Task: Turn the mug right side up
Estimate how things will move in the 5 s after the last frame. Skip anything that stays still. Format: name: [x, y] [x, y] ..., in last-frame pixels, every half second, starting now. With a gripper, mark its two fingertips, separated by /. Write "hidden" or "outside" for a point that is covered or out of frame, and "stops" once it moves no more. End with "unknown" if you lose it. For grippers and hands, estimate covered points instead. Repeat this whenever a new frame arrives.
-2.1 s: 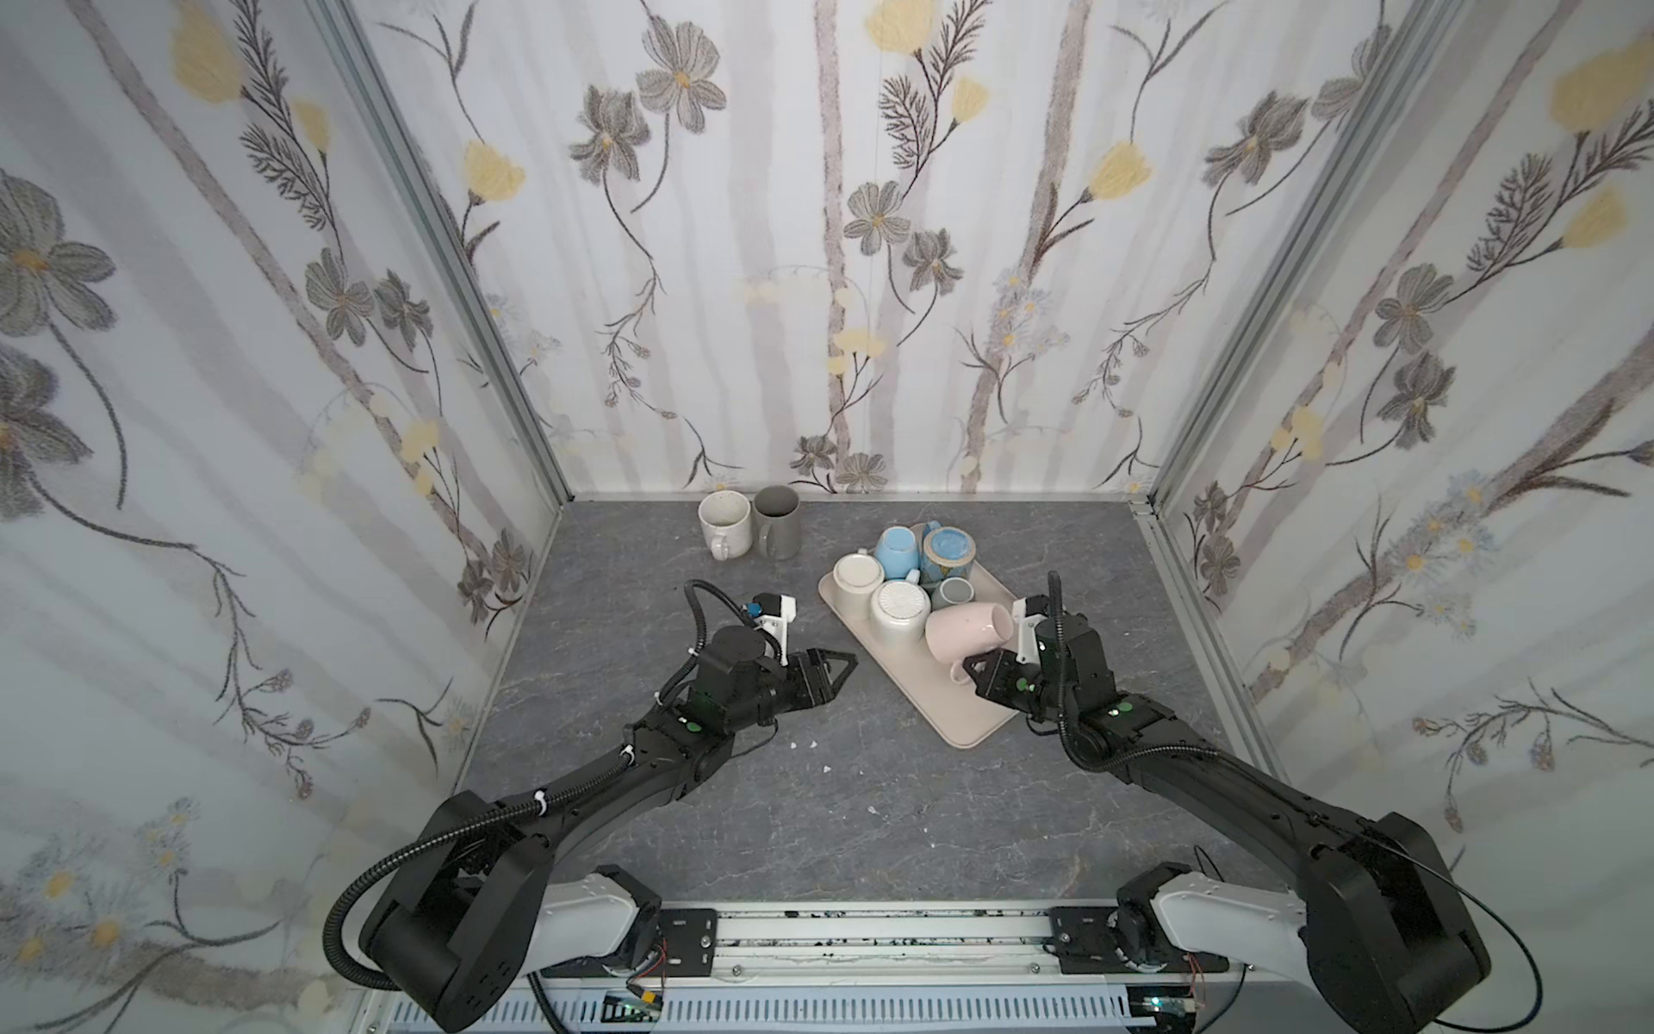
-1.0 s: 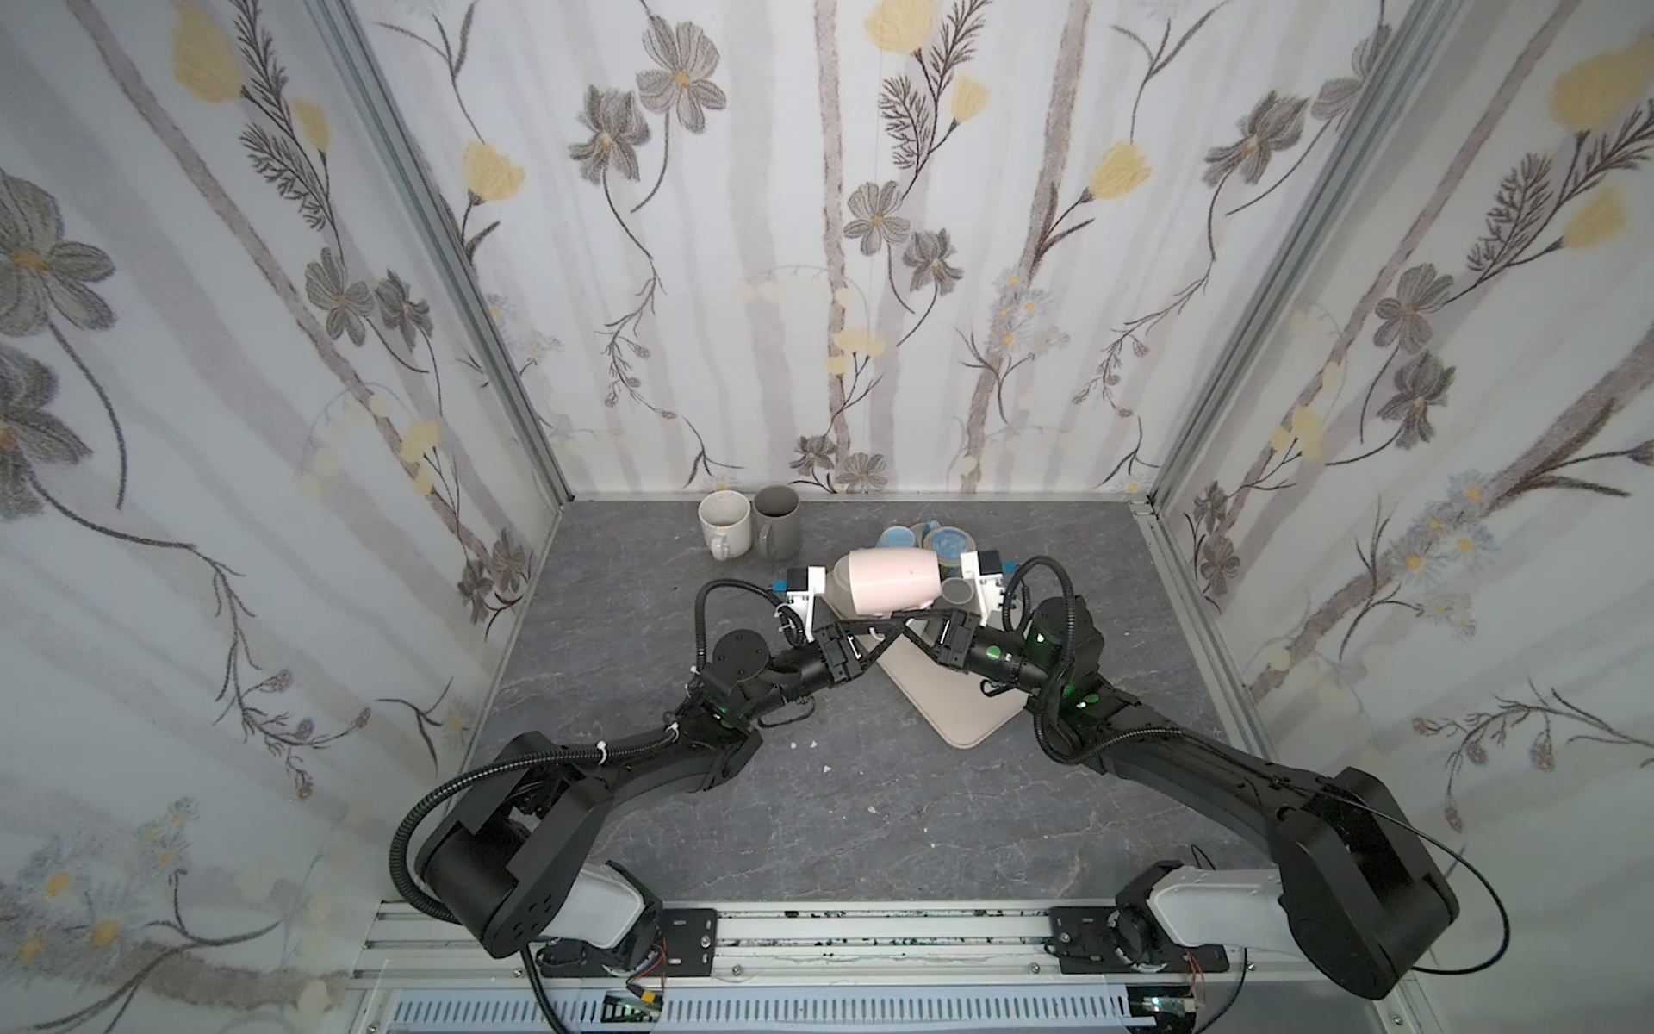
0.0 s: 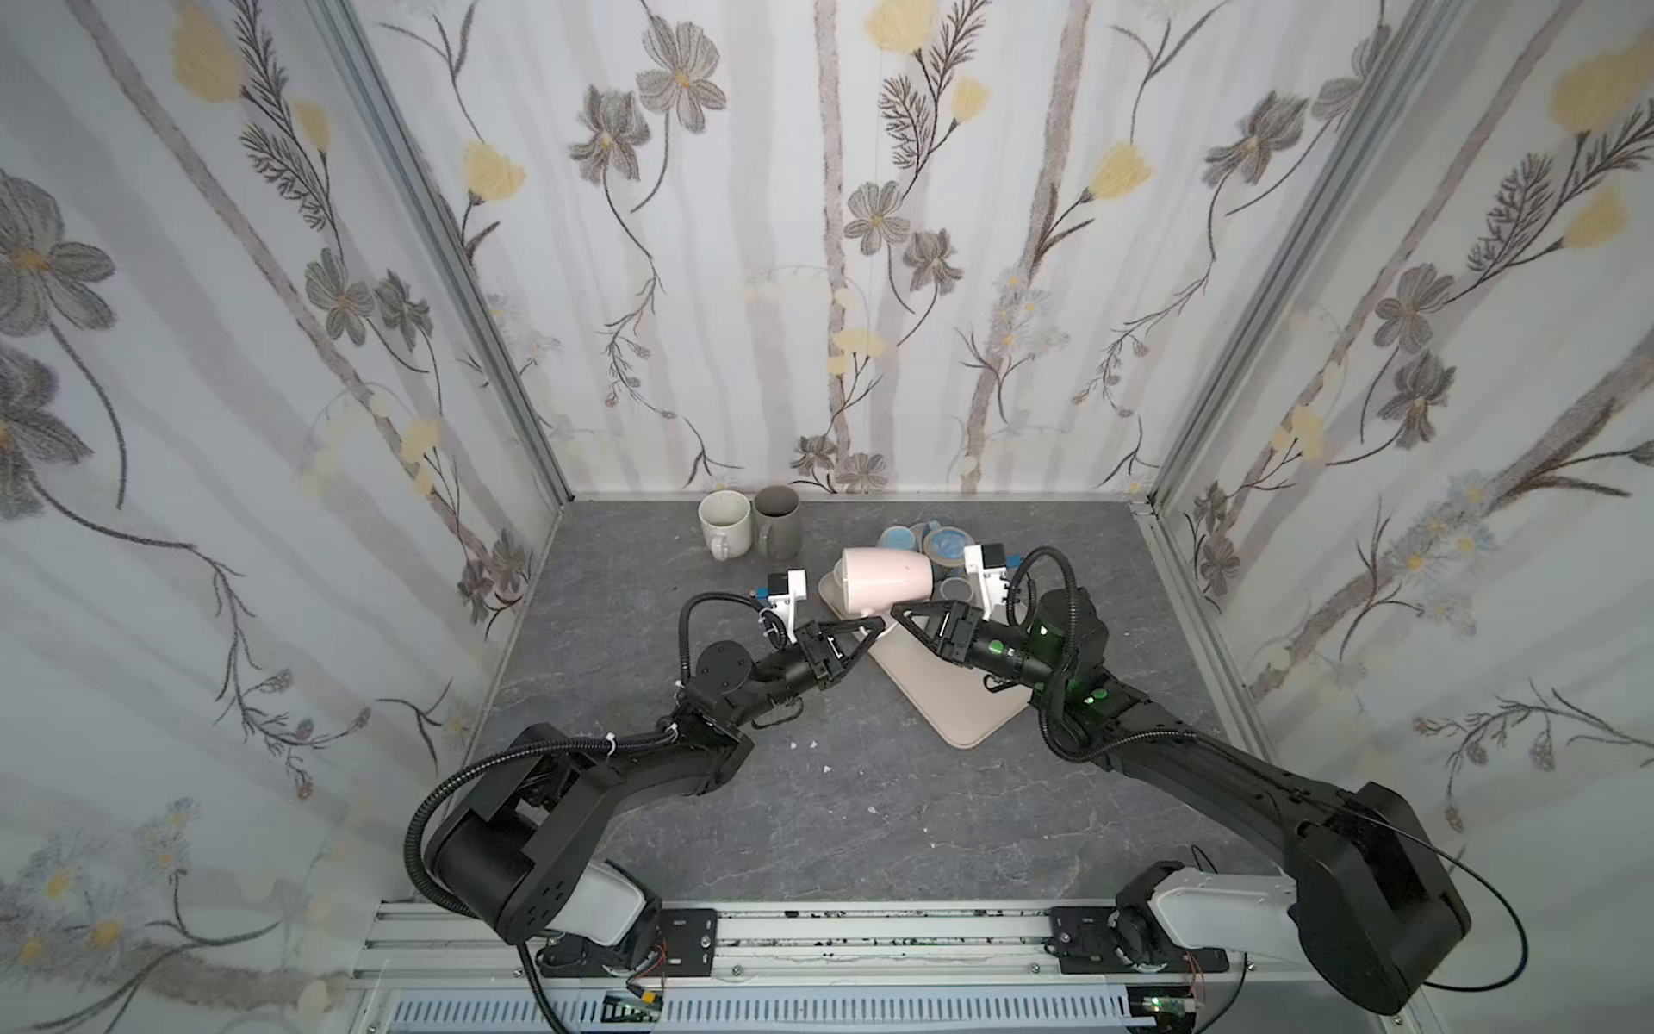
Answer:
pink mug: [886, 582] [838, 586] [765, 565] [693, 490] [653, 460] [661, 487] [669, 511] [675, 525] hidden hidden hidden
robot's left gripper: [880, 624]/[880, 622] [858, 640]/[859, 638] [762, 605]/[765, 604] [697, 521]/[702, 519] [659, 495]/[664, 494] [667, 522]/[672, 522] [670, 539]/[675, 539] [678, 550]/[683, 549] [667, 541]/[691, 540] [690, 553]/[717, 552] [745, 636]/[773, 635]
robot's right gripper: [893, 610]/[900, 614] [908, 614]/[923, 620] [936, 611]/[953, 619] [963, 625]/[983, 635] [962, 625]/[984, 635] [960, 615]/[983, 626] [963, 618]/[986, 629] [965, 620]/[988, 632] [969, 622]/[993, 634] [958, 588]/[984, 597] [931, 587]/[961, 590]

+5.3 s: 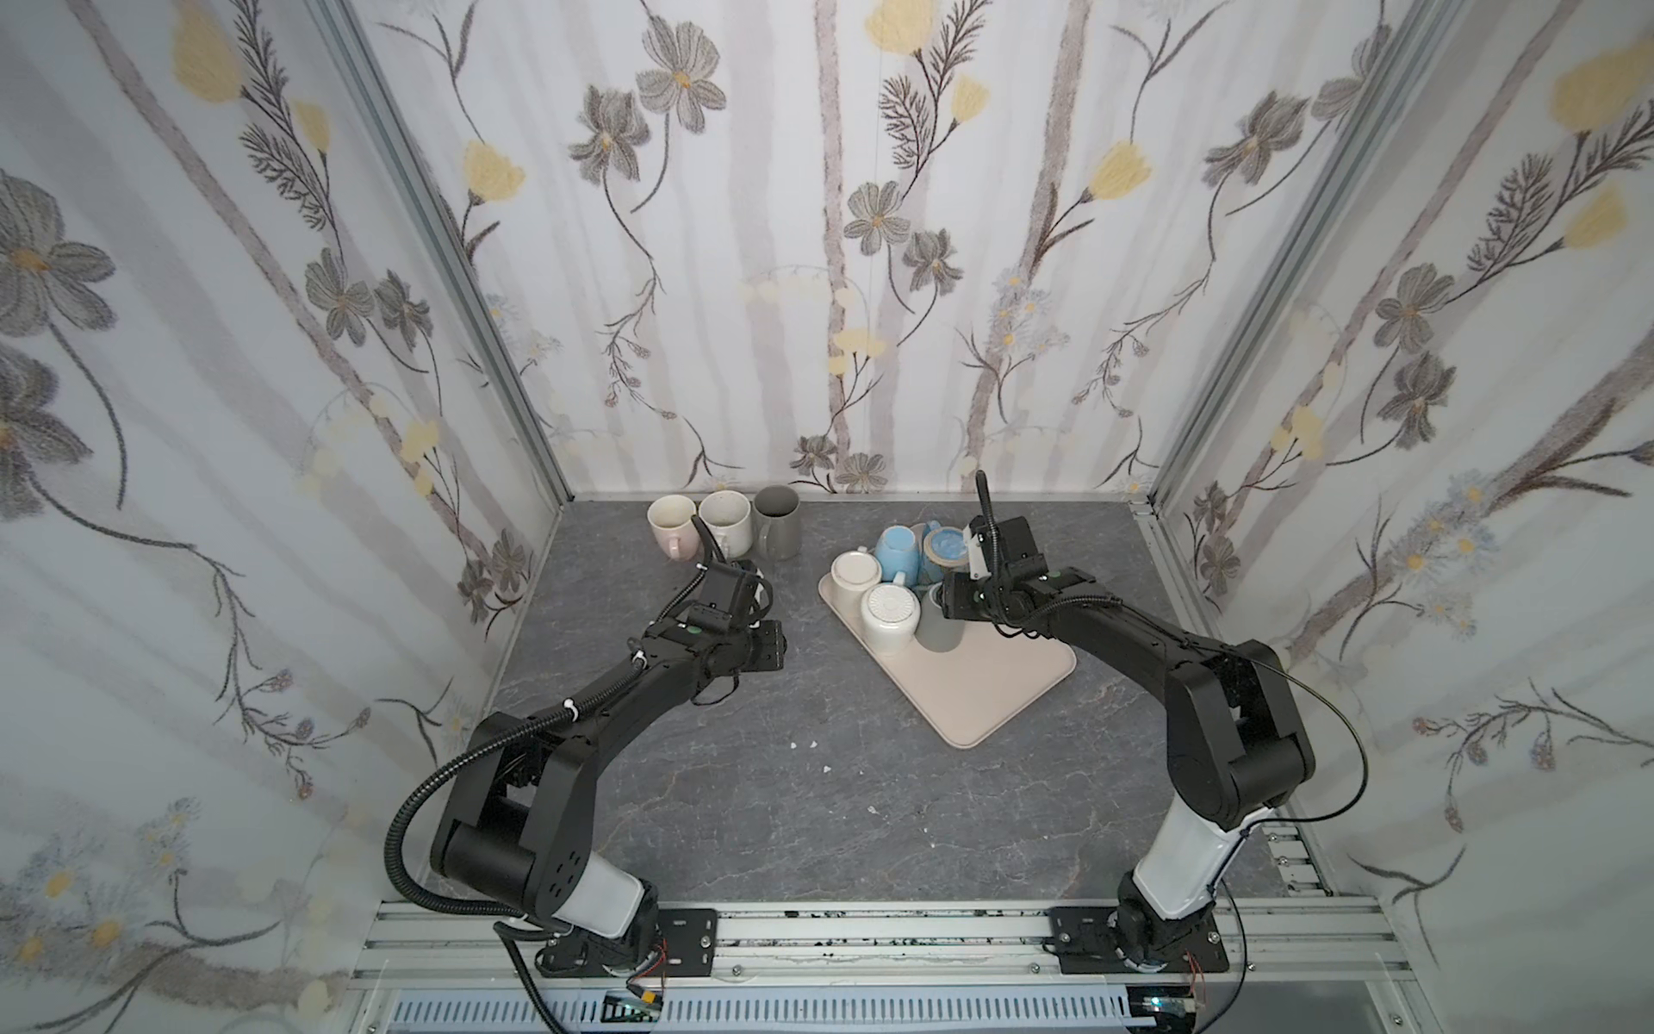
light grey mug: [941, 618] [946, 628] [952, 638] [964, 643] [997, 631] [1003, 634] [1008, 636] stops
robot's left gripper: [759, 649]/[787, 647] [793, 659]/[821, 659] [811, 668]/[839, 668] [806, 681]/[833, 682] [818, 677]/[845, 678] [839, 675]/[866, 677] [832, 683]/[859, 686] [827, 687]/[853, 690] [836, 690]/[862, 693] stops
robot's right gripper: [939, 600]/[969, 601] [980, 627]/[1015, 628] [912, 626]/[945, 621] [911, 636]/[939, 637] [987, 629]/[1017, 635] [961, 606]/[1004, 604] [948, 612]/[967, 608] [958, 635]/[972, 631] [1004, 679]/[1020, 677] [974, 643]/[997, 641] [979, 645]/[998, 642]

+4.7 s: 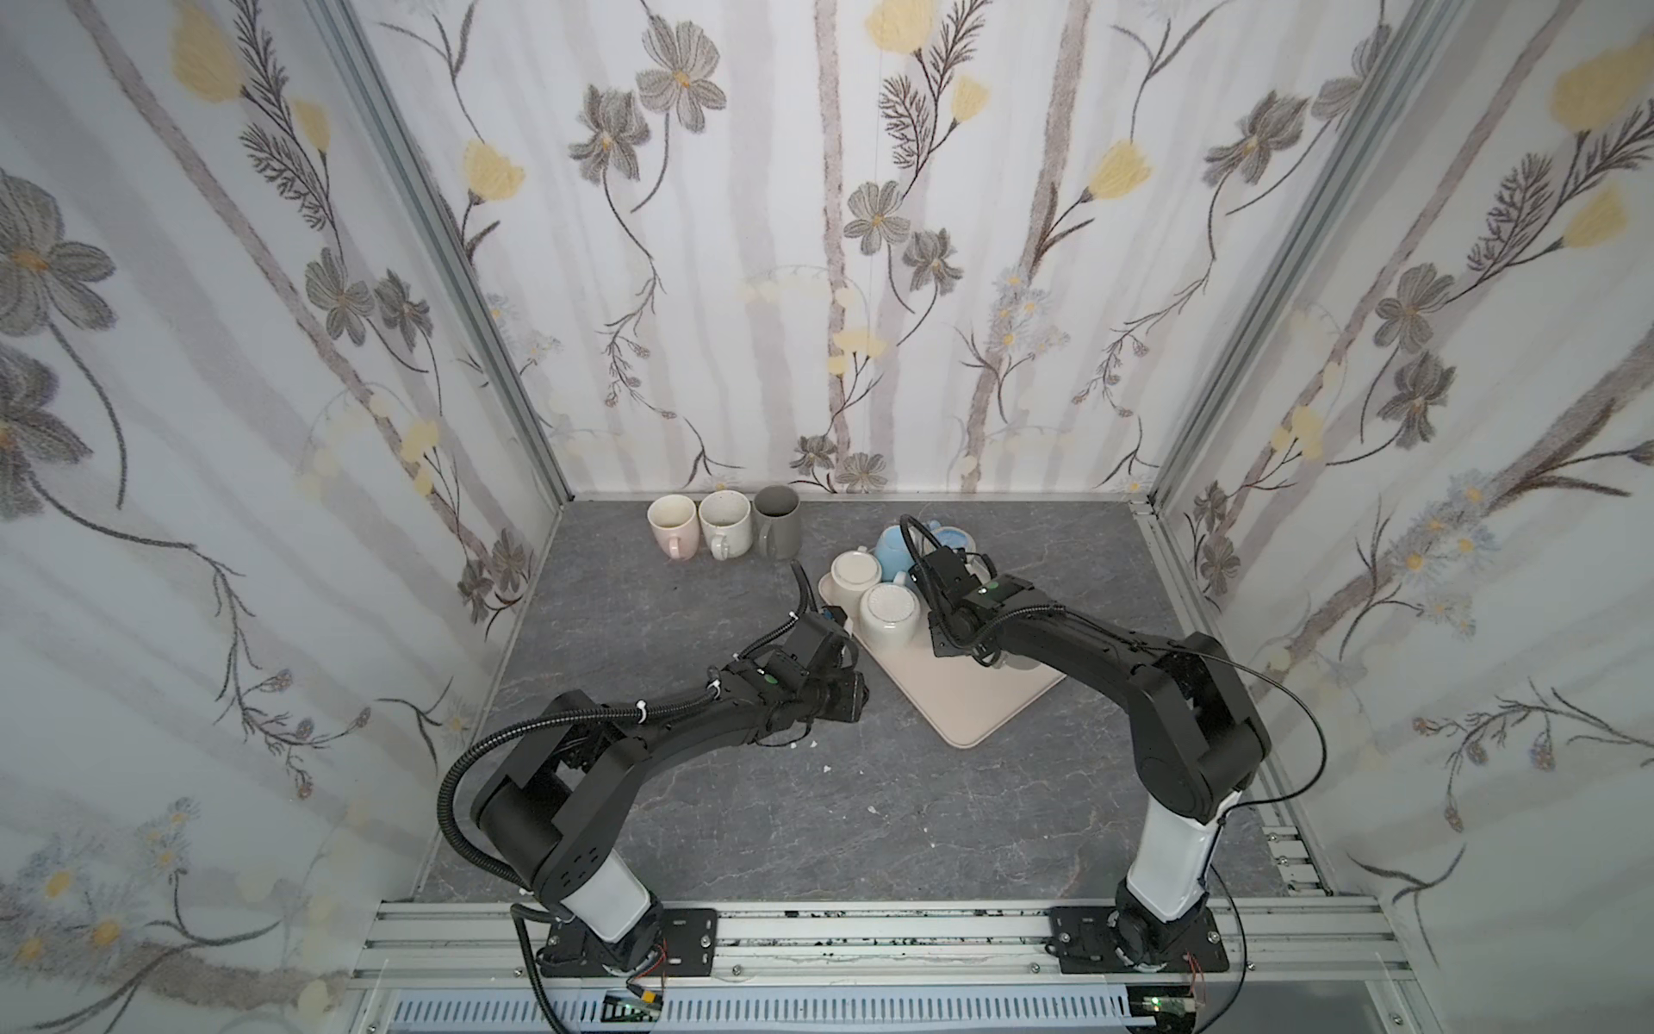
light grey mug: [1018, 636] [1021, 636] [1028, 642] [1023, 644] [1000, 645] [979, 649] stops
robot's left gripper: [842, 695]/[868, 698] [846, 699]/[871, 702] [864, 700]/[889, 705] [872, 698]/[897, 703] [876, 701]/[902, 706] [878, 702]/[904, 707] [895, 691]/[920, 694] [940, 693]/[956, 692] stops
robot's right gripper: [958, 633]/[978, 630] [1004, 655]/[1025, 653] [1029, 652]/[1053, 654] [1039, 677]/[1058, 678] [1032, 663]/[1035, 663] [1013, 661]/[1015, 661] [1025, 661]/[1028, 661] [1015, 669]/[1026, 666] [977, 683]/[1004, 676] [1008, 631]/[1033, 633] [960, 671]/[996, 676]

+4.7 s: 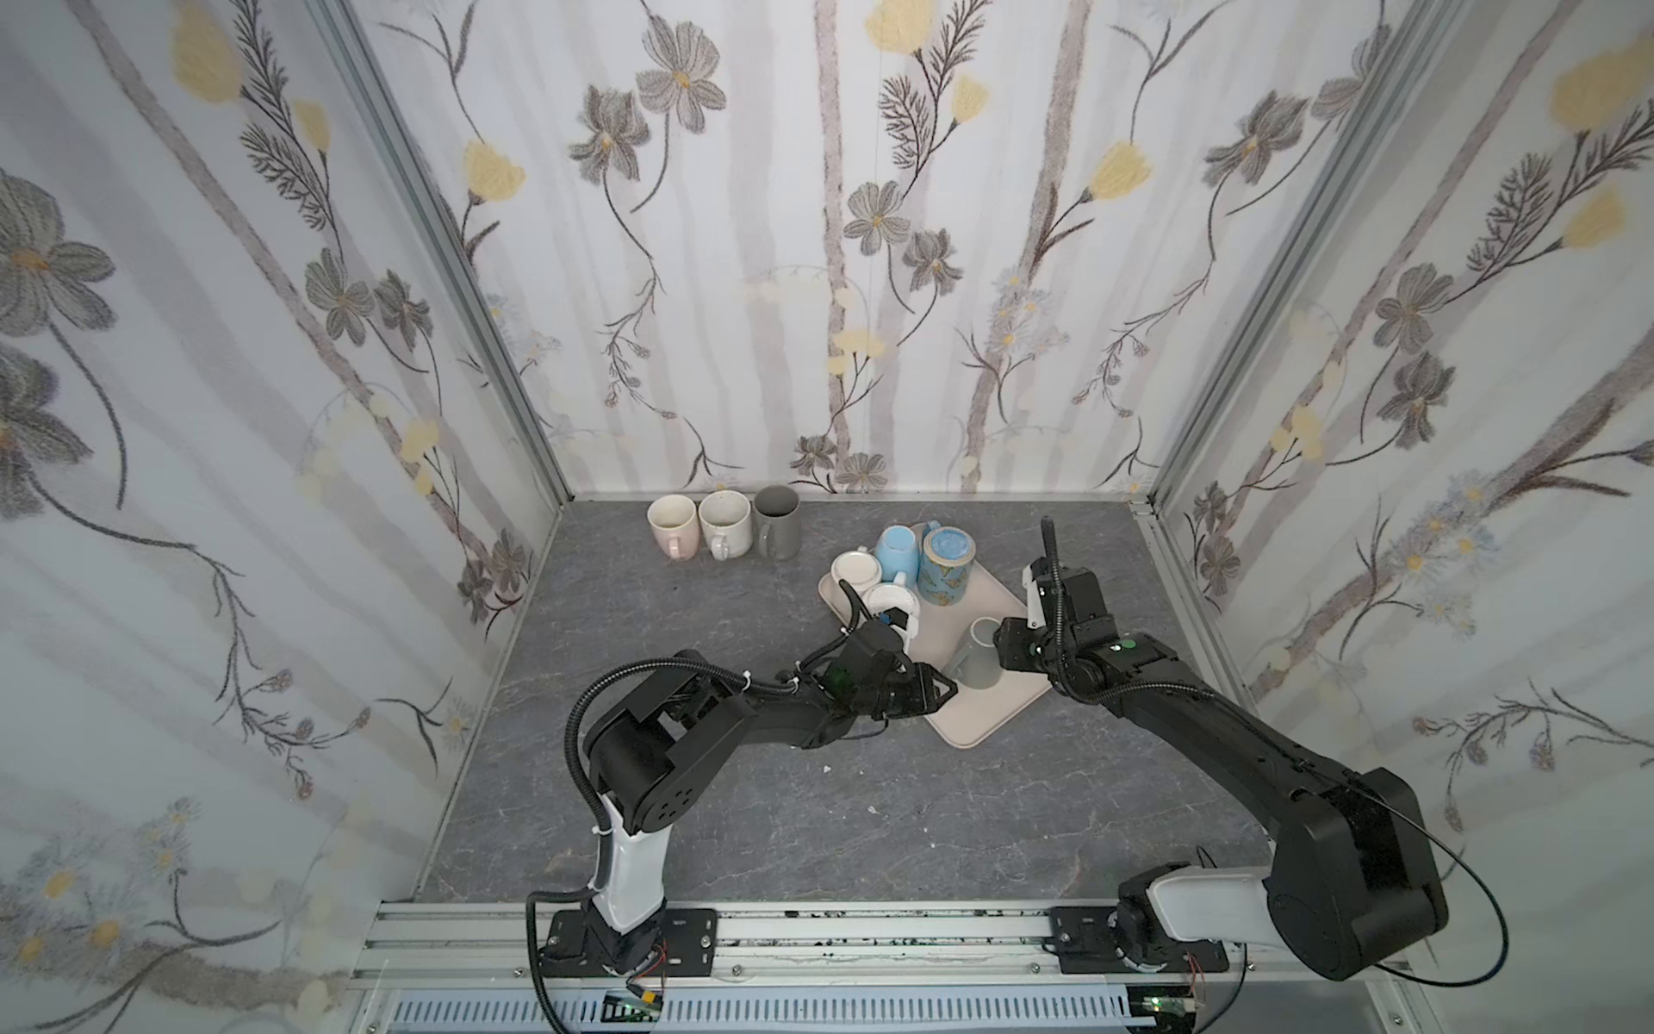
robot's left gripper: [941, 692]/[956, 689] [937, 686]/[953, 684] [910, 700]/[927, 698] [929, 676]/[946, 675] [945, 628]/[967, 625] [970, 660]/[992, 658] [956, 633]/[977, 630] [975, 644]/[993, 641] [961, 674]/[980, 671] [901, 647]/[922, 645] [894, 652]/[916, 652]
robot's right gripper: [995, 638]/[1020, 640] [956, 668]/[995, 675] [978, 662]/[998, 665] [966, 662]/[995, 666] [1000, 666]/[1029, 673] [1008, 673]/[1041, 684] [1009, 674]/[1042, 685] [1009, 677]/[1044, 689] [994, 659]/[1031, 669] [1002, 658]/[1013, 660] [1016, 656]/[1021, 656]

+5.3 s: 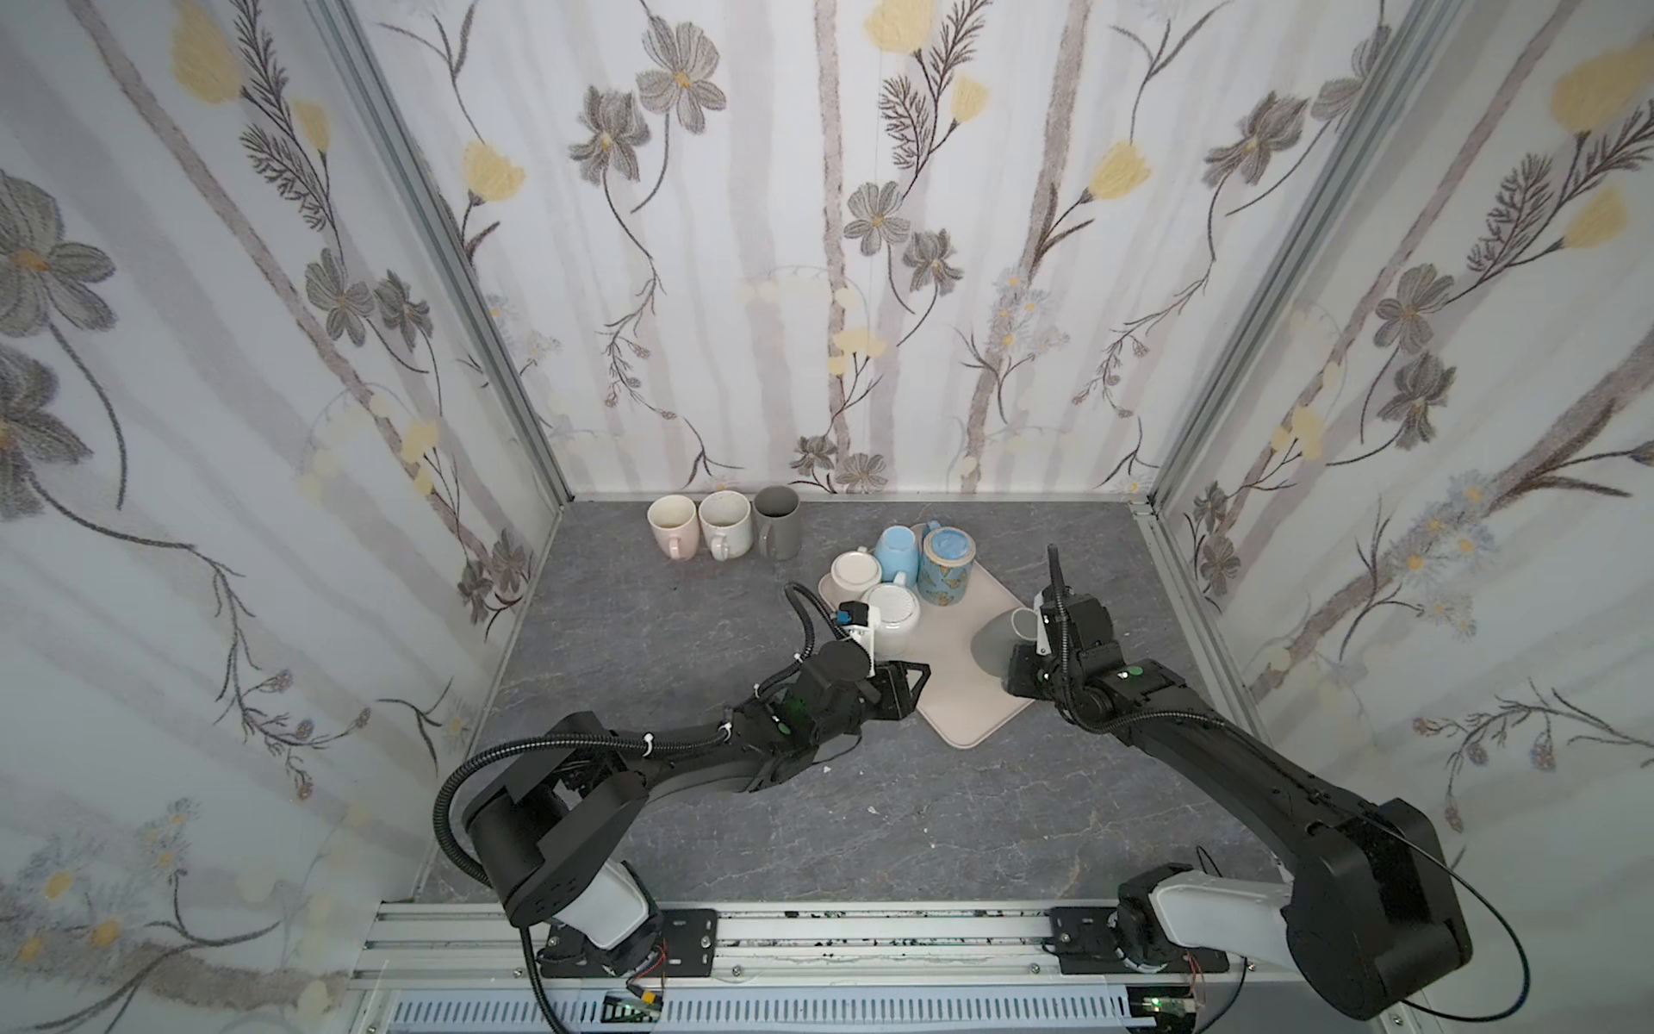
light grey mug: [1008, 641] [985, 615] [958, 601] [939, 590] [902, 571] [777, 546] [642, 552] [616, 543] [609, 526] [618, 524] [623, 527]
robot's left gripper: [905, 670]/[926, 670] [928, 674]/[945, 667] [951, 646]/[957, 637] [942, 630]/[943, 622] [910, 620]/[910, 618] [772, 553]/[776, 551] [652, 600]/[657, 598] [618, 592]/[624, 591] [606, 549]/[611, 548] [623, 560]/[628, 559] [614, 558]/[636, 556]
robot's right gripper: [1015, 665]/[1019, 665] [988, 642]/[991, 643] [953, 622]/[955, 623] [950, 623]/[951, 624] [939, 614]/[949, 622] [932, 615]/[951, 624] [924, 599]/[950, 606] [943, 571]/[972, 579] [959, 549]/[989, 559] [955, 544]/[985, 553] [952, 532]/[982, 542]

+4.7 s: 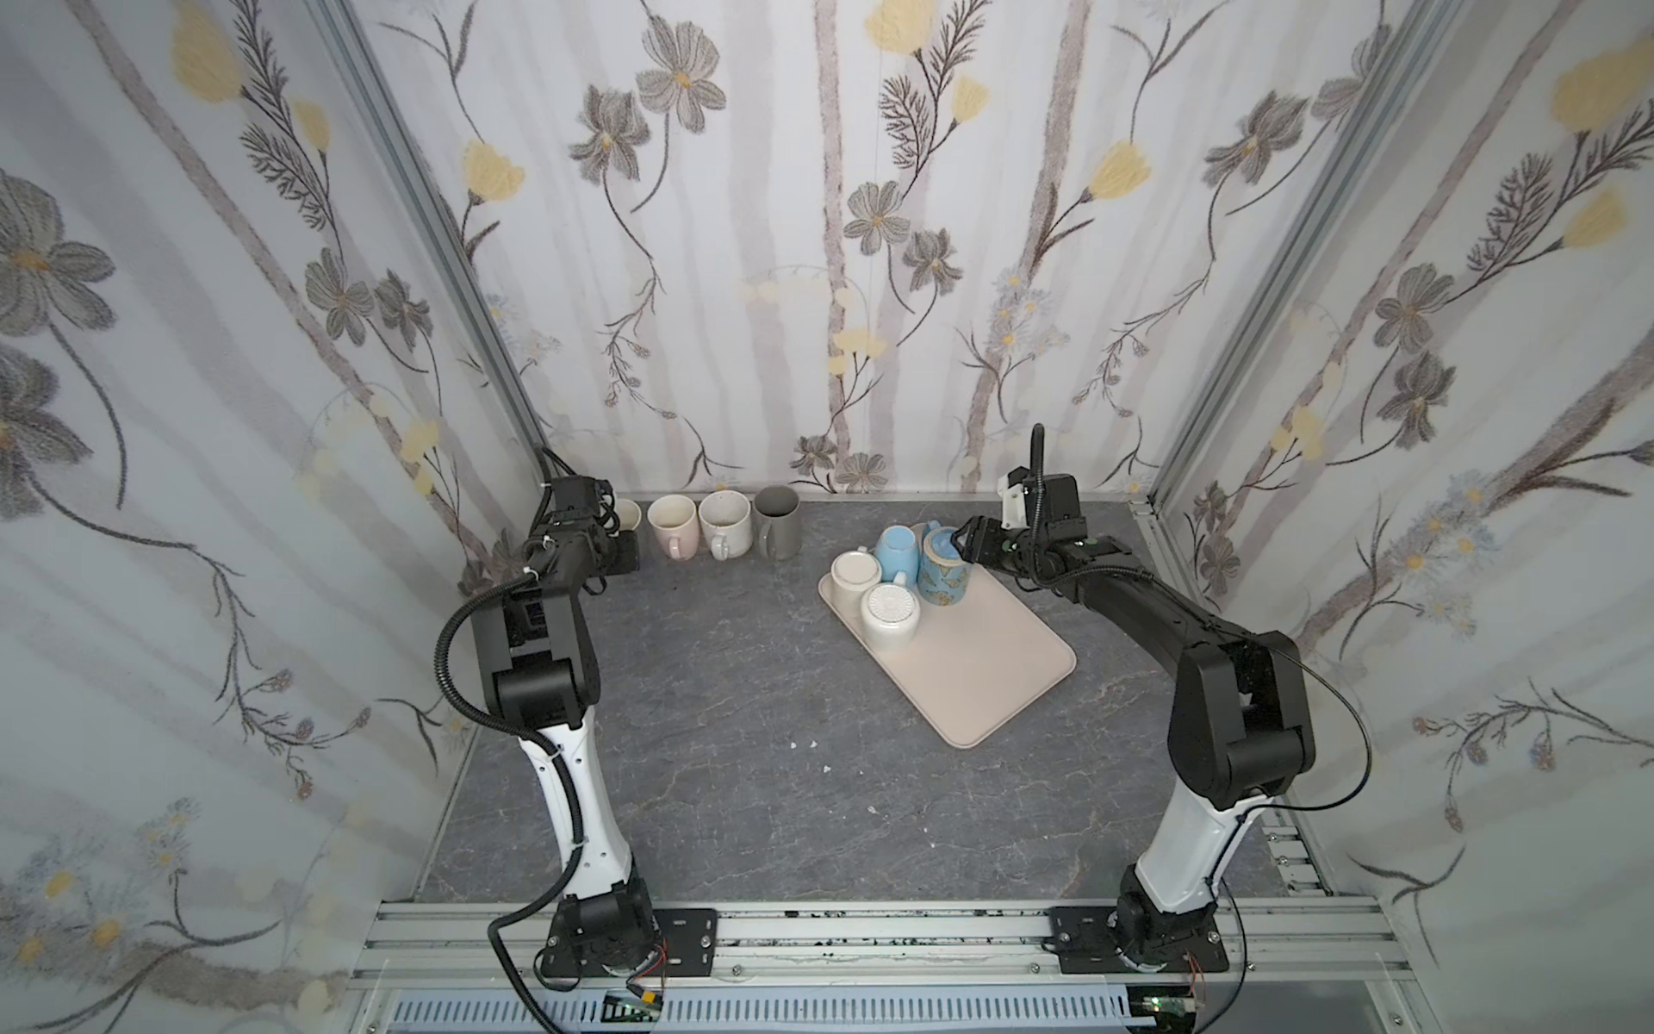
blue patterned mug: [946, 561] [946, 561] [940, 567] [949, 601] [986, 639] [996, 647] [992, 647] [983, 643] [978, 637] [987, 624] [974, 599]
robot's left gripper: [620, 558]/[631, 557] [607, 548]/[635, 546] [668, 558]/[697, 558] [810, 585]/[837, 590] [912, 569]/[939, 576] [952, 600]/[975, 607] [973, 665]/[997, 672] [943, 681]/[969, 688] [908, 695]/[934, 701] [898, 690]/[924, 694] [875, 671]/[902, 669]
robot's right gripper: [953, 537]/[983, 546] [948, 531]/[978, 540] [949, 544]/[967, 550] [967, 593]/[983, 597] [1019, 615]/[1041, 620] [1009, 648]/[1032, 652] [1010, 660]/[1033, 668] [987, 661]/[1021, 666] [985, 656]/[1001, 656] [996, 649]/[1004, 648] [991, 629]/[999, 630]

